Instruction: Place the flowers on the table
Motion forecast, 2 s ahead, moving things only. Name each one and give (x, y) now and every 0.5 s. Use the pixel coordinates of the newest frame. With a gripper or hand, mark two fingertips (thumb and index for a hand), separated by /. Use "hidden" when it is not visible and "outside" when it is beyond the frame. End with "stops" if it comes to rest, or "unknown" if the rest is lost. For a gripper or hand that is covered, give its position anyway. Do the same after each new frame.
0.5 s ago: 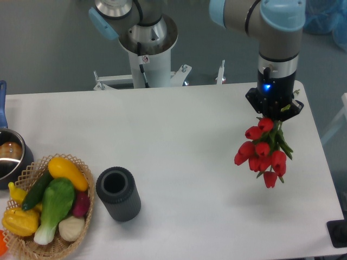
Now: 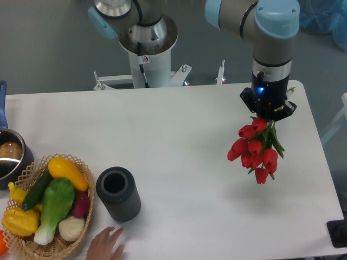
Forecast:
bunch of red tulips: (258, 147) (250, 154) (235, 168) (228, 175) (228, 175)
dark ribbed cylindrical vase: (118, 194) (118, 185) stops
human hand: (123, 245)/(122, 229) (133, 231)/(128, 213) outside outside outside
gripper: (265, 124)/(265, 124) (261, 129)/(261, 129) (246, 146)/(243, 144) (251, 155)/(225, 139) (269, 155)/(239, 140)

